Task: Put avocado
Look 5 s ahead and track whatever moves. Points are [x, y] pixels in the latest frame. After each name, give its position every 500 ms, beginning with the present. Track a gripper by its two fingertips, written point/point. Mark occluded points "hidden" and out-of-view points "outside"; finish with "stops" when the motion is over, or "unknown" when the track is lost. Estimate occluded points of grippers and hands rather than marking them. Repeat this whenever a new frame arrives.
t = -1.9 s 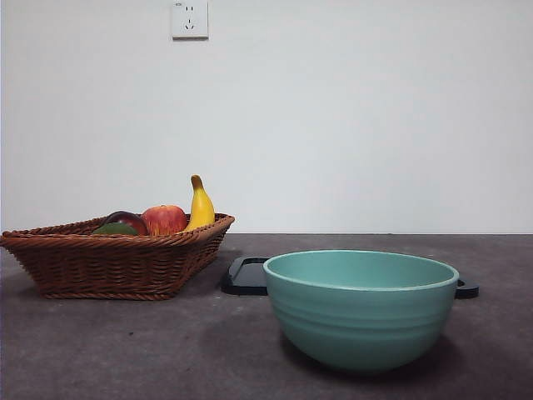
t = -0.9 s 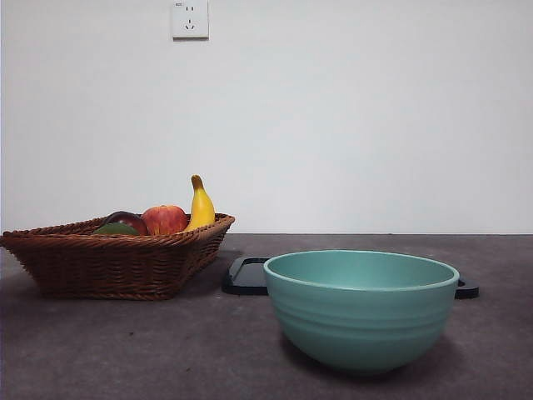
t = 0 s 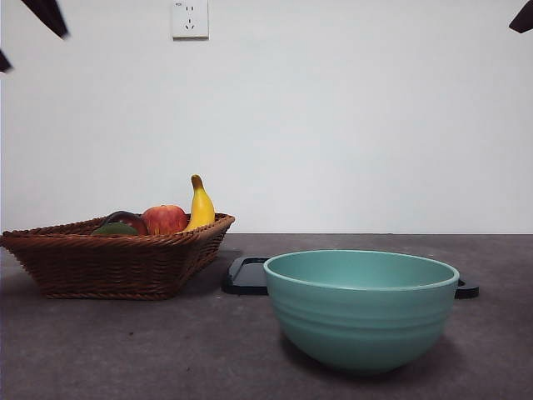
green avocado: [114, 242] [114, 242] [114, 242] [109, 226] [208, 78] [320, 226] [354, 289] [362, 300] stops
left gripper: [9, 70]/[66, 36] [81, 192]/[136, 189] [90, 247]/[140, 248] [98, 225]/[137, 231] [187, 82]/[247, 73] [301, 222]/[363, 224] [330, 287]/[398, 293] [341, 240]/[425, 228] [216, 97]/[285, 70] [95, 64]/[146, 1] [58, 84]/[101, 0]
right gripper: [511, 26]/[519, 32] [511, 26]/[519, 32] [511, 26]/[519, 32] [511, 27]/[520, 33] [522, 33]/[531, 39] outside outside outside outside outside [492, 91]/[531, 102]

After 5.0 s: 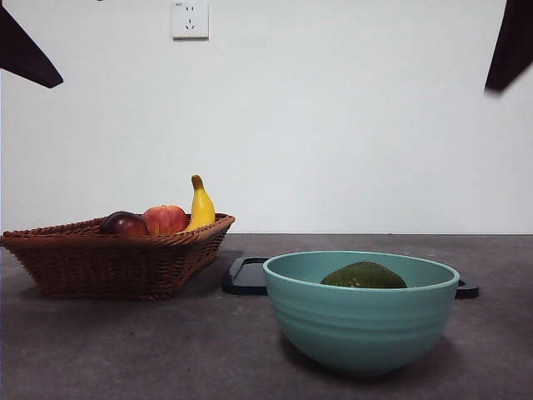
green avocado: [363, 301] [363, 301] [361, 297] [325, 206] [334, 229] [328, 241] [325, 248] stops
teal bowl: [361, 309] [361, 309] [363, 305] [326, 214] [334, 231] [330, 243] [327, 250] stops
left gripper: [58, 84]/[101, 0] [58, 84]/[101, 0] [58, 84]/[101, 0] [58, 84]/[101, 0] [56, 84]/[99, 0] [49, 88]/[94, 2] [46, 90]/[92, 3] [46, 90]/[92, 3] [48, 85]/[89, 9] [59, 63]/[78, 36] outside
right gripper: [492, 91]/[531, 102] [416, 235]/[460, 247] [412, 294]/[425, 294] [367, 200]/[376, 201] [368, 220]/[376, 220] [361, 193]/[381, 196] [379, 97]/[407, 104] [425, 0]/[454, 2] outside outside outside

